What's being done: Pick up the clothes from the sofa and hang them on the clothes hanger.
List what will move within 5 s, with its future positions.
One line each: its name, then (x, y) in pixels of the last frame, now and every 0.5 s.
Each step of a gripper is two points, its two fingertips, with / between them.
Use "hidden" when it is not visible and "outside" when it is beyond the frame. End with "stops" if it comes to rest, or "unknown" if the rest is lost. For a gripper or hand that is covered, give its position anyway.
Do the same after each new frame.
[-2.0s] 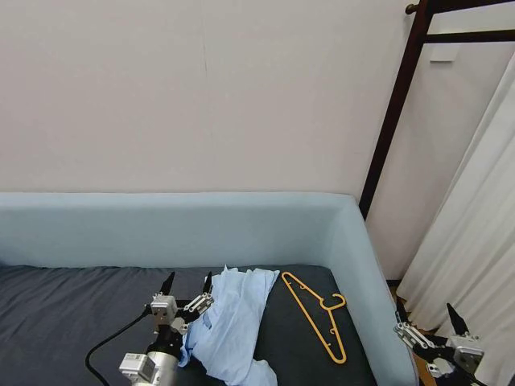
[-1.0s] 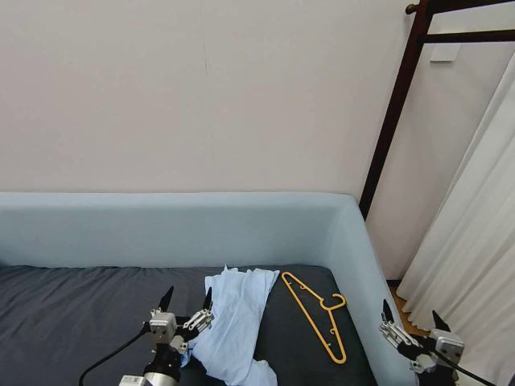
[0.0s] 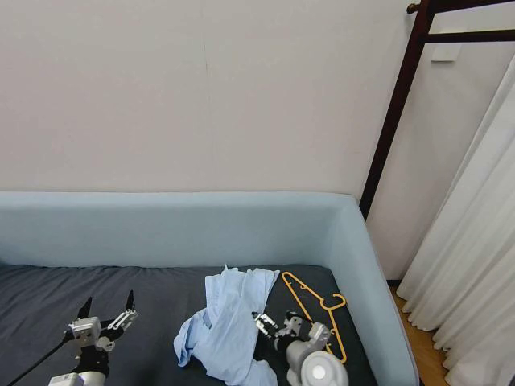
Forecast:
light blue shirt: (230, 328) (230, 328) (230, 328) (226, 314) (231, 310) (250, 322) (270, 334) (274, 338) (274, 338) (274, 339) (278, 335)
robot's left gripper: (95, 300)/(133, 293) (75, 304)/(114, 295) (84, 301)/(122, 293) (87, 298)/(124, 290) (92, 295)/(128, 287) (96, 295)/(132, 287) (82, 305)/(120, 295) (79, 306)/(119, 296) (91, 301)/(129, 292) (79, 302)/(118, 293) (90, 297)/(128, 289)
robot's right gripper: (276, 330)/(259, 312) (252, 356)/(235, 344) (243, 354)/(237, 350) (231, 328)/(231, 328) (249, 252)/(249, 252) (270, 243)/(270, 242) (244, 266)/(244, 266) (266, 315)/(254, 310) (309, 336)/(285, 335) (293, 357)/(274, 358) (283, 357)/(279, 357)

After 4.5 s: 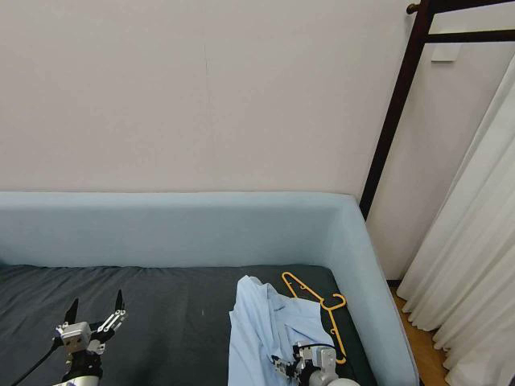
light blue shirt: (274, 339) (278, 335) (281, 331) (283, 331) (284, 333) (285, 334) (283, 334) (282, 333) (282, 334) (282, 335) (278, 336)
robot's left gripper: (79, 302)/(118, 293) (90, 297)/(128, 289) (97, 295)/(133, 286) (105, 290)/(141, 282) (95, 292)/(132, 284) (73, 304)/(112, 294) (79, 307)/(118, 297) (91, 301)/(129, 292) (90, 299)/(126, 290) (93, 298)/(129, 289) (88, 299)/(125, 289)
robot's right gripper: (293, 357)/(274, 358) (283, 357)/(279, 357) (284, 288)/(284, 288) (345, 199)/(345, 199) (312, 246)/(311, 246) (259, 279)/(259, 279) (254, 317)/(244, 314) (300, 339)/(276, 349) (294, 363)/(272, 371) (281, 366)/(273, 368) (241, 342)/(241, 342)

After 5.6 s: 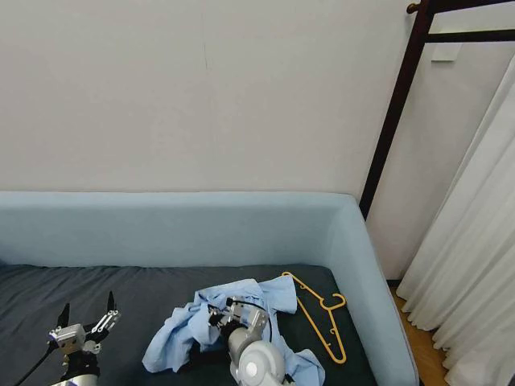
robot's left gripper: (70, 306)/(110, 295) (77, 305)/(115, 294) (74, 306)/(113, 295) (63, 308)/(104, 296) (65, 308)/(106, 296) (72, 304)/(112, 293) (108, 301)/(140, 292) (171, 314)/(195, 314) (186, 333)/(210, 327) (198, 328)/(214, 321) (201, 321)/(204, 319)
robot's right gripper: (211, 305)/(211, 305) (243, 333)/(229, 333) (272, 277)/(251, 278) (270, 287)/(250, 293) (266, 291)/(257, 293) (258, 283)/(258, 283) (253, 255)/(253, 255) (257, 261)/(257, 261) (257, 259)/(257, 259) (261, 258)/(261, 258) (265, 250)/(264, 250)

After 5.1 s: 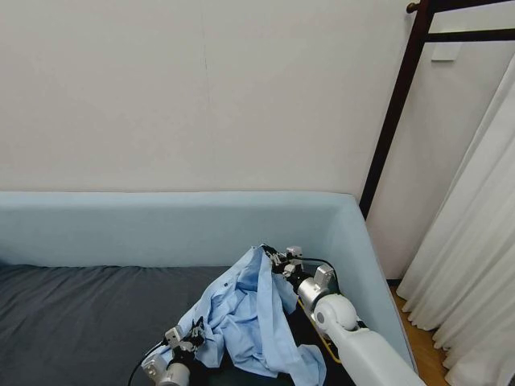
light blue shirt: (242, 323) (239, 274) (237, 225) (233, 283) (243, 320) (247, 304) (240, 318) (233, 331) stops
robot's left gripper: (200, 320)/(202, 319) (176, 257)/(176, 257) (137, 137)/(137, 137) (170, 187)/(170, 187) (188, 224)/(188, 224) (186, 195)/(186, 195) (186, 196)/(186, 196) (175, 235)/(176, 235) (167, 232)/(167, 232) stops
robot's right gripper: (265, 247)/(265, 247) (283, 213)/(283, 213) (323, 143)/(323, 143) (322, 226)/(322, 226) (321, 278)/(321, 279) (333, 265)/(333, 265) (323, 238)/(323, 238) (296, 310)/(289, 312) (302, 284)/(283, 295) (323, 273)/(297, 283) (321, 284)/(298, 284)

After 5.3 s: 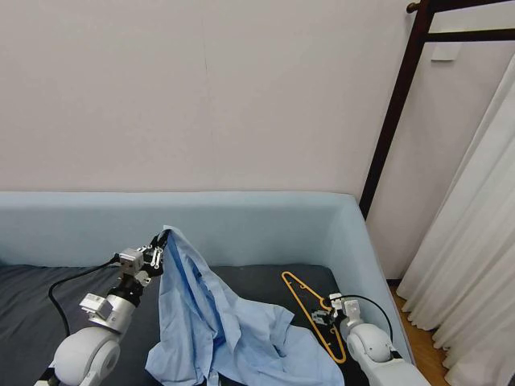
orange clothes hanger: (317, 314) (318, 314) (319, 313) (320, 311) (312, 287) (289, 289) (277, 295) (269, 295) (266, 295) (271, 287) (265, 275)
robot's left gripper: (166, 232)/(166, 232) (168, 233)/(168, 233) (168, 234)/(168, 234) (169, 234)/(169, 234) (170, 233)/(170, 234) (169, 231)/(169, 231) (176, 236)/(176, 236) (200, 256)/(200, 256) (198, 250)/(198, 251) (223, 285)/(223, 285) (227, 289)/(228, 289)
robot's right gripper: (338, 307)/(315, 310) (342, 317)/(319, 320) (340, 321)/(329, 321) (338, 323)/(336, 323) (338, 290)/(336, 290) (314, 284)/(313, 286) (307, 293)/(306, 295) (297, 296)/(295, 298) (295, 303)/(293, 304) (294, 287)/(292, 289) (296, 277)/(294, 278)

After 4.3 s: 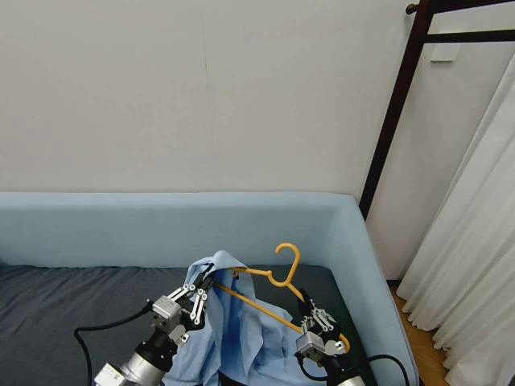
light blue shirt: (236, 334) (233, 324) (231, 315) (229, 308) (229, 311) (230, 314) (206, 319) (206, 318) (208, 320) (204, 318) (201, 318)
orange clothes hanger: (273, 292) (267, 280) (262, 268) (257, 259) (256, 259) (255, 259) (222, 270) (218, 269) (220, 267) (218, 265) (208, 247)
robot's left gripper: (214, 269)/(214, 269) (236, 299)/(236, 299) (234, 283)/(235, 283) (240, 295)/(240, 295) (208, 272)/(220, 281) (191, 226)/(207, 263) (174, 235)/(179, 272) (183, 258)/(182, 284) (188, 271)/(188, 276) (185, 264)/(185, 266) (176, 263)/(176, 264)
robot's right gripper: (302, 294)/(300, 295) (291, 281)/(289, 282) (295, 275)/(293, 276) (289, 258)/(288, 259) (297, 248)/(295, 249) (284, 256)/(283, 258) (252, 264)/(251, 266) (248, 263)/(247, 265) (249, 259)/(248, 261) (247, 258)/(240, 264) (247, 270)/(222, 292)

